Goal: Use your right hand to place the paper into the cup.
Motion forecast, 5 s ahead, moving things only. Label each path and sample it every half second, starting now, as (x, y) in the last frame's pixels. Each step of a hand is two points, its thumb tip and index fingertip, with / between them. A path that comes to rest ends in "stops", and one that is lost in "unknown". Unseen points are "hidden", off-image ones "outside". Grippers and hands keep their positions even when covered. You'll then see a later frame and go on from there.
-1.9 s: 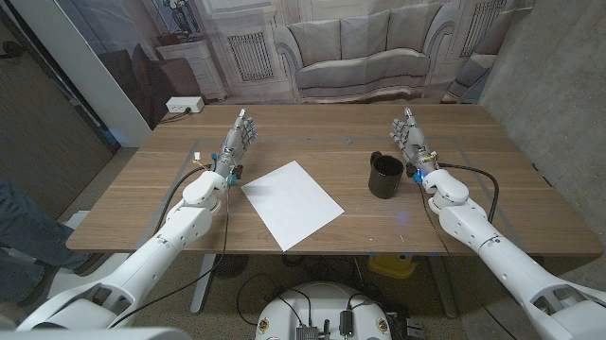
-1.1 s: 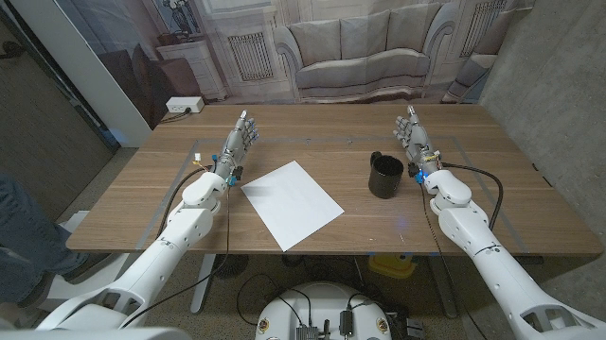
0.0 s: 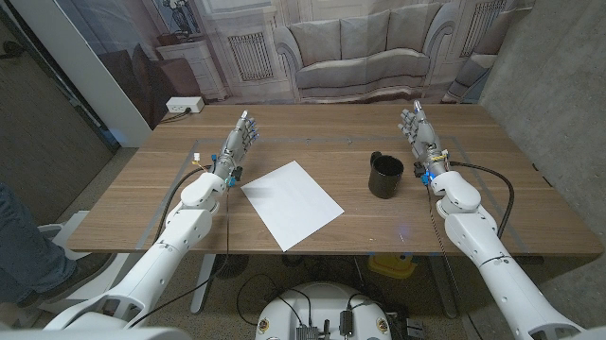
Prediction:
right robot hand: (417, 102)/(404, 111) (416, 100)/(403, 109) (414, 99)/(400, 106) (408, 98)/(394, 102) (400, 96)/(387, 99) (392, 95)/(380, 96) (389, 94)/(376, 92) (386, 93)/(372, 90) (380, 94)/(369, 90) (373, 97)/(365, 92) (365, 101)/(359, 95)

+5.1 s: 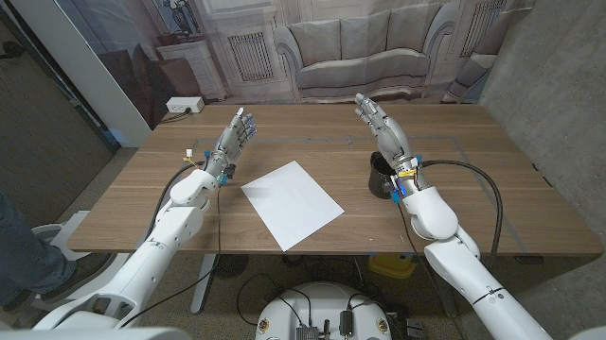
right robot hand: (364, 102)/(358, 95) (357, 105)/(352, 97) (351, 109)/(347, 99) (345, 112)/(342, 101) (339, 116)/(337, 102) (333, 120)/(335, 104) (328, 123)/(331, 106) (320, 127)/(326, 106) (313, 130)/(321, 109) (306, 137)/(314, 111) (299, 144)/(309, 116)

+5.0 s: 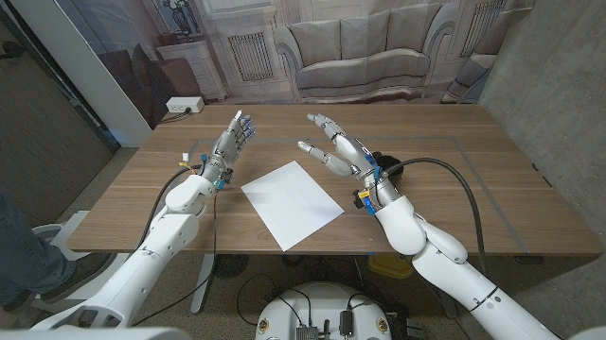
right robot hand: (299, 144)/(309, 116) (294, 148)/(305, 119) (291, 152)/(301, 123) (287, 156)/(296, 126) (284, 159)/(294, 128) (281, 164)/(291, 133) (278, 170)/(288, 138) (277, 176)/(287, 143) (276, 180)/(285, 146) (278, 185)/(286, 151) (278, 190)/(286, 157)

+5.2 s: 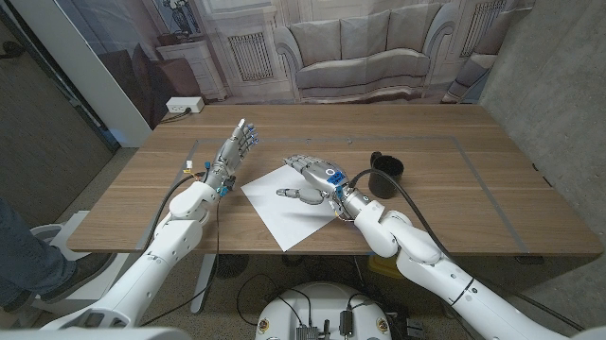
right robot hand: (277, 192)/(285, 160) (278, 197)/(283, 165) (280, 202)/(282, 170) (283, 207)/(282, 175) (285, 210)/(283, 180) (286, 212)/(284, 184) (288, 213)/(285, 185) (289, 216)/(287, 188) (290, 217)/(289, 190) (290, 217)/(291, 191) (293, 213)/(292, 191)

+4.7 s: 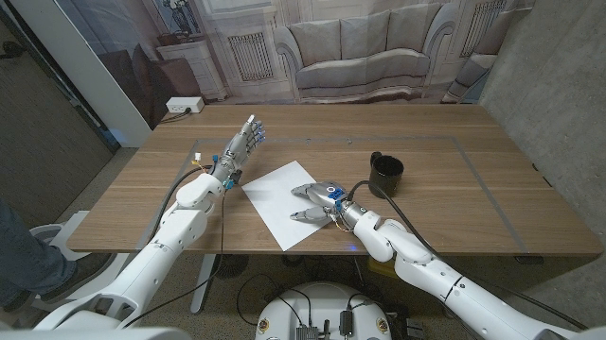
white sheet of paper: (292, 203) (293, 201) (294, 200) (293, 201) (293, 200) (292, 198) (292, 197) (291, 192) (291, 187) (294, 180) (297, 175)
right robot hand: (291, 216)/(292, 191) (294, 212)/(293, 192) (296, 209)/(293, 191) (296, 206)/(291, 193) (296, 203)/(291, 191) (296, 199)/(290, 189) (297, 196)/(289, 187) (298, 191)/(290, 182) (300, 186)/(291, 177) (302, 180)/(294, 170) (305, 174)/(298, 164)

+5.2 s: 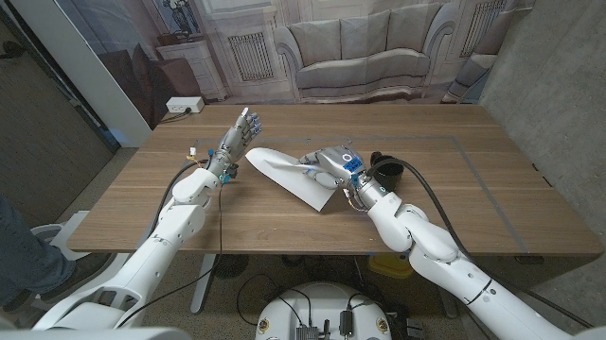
white sheet of paper: (298, 173) (305, 166) (313, 161) (321, 156) (327, 153) (336, 149) (345, 145) (354, 143) (365, 142) (369, 147) (374, 152)
right robot hand: (306, 172)/(299, 161) (313, 166)/(308, 155) (324, 161)/(317, 150) (331, 156)/(325, 146) (337, 153)/(331, 142) (345, 150)/(340, 139) (354, 147)/(349, 135) (364, 145)/(359, 132) (374, 144)/(369, 131) (378, 147)/(373, 135) (382, 151)/(377, 139)

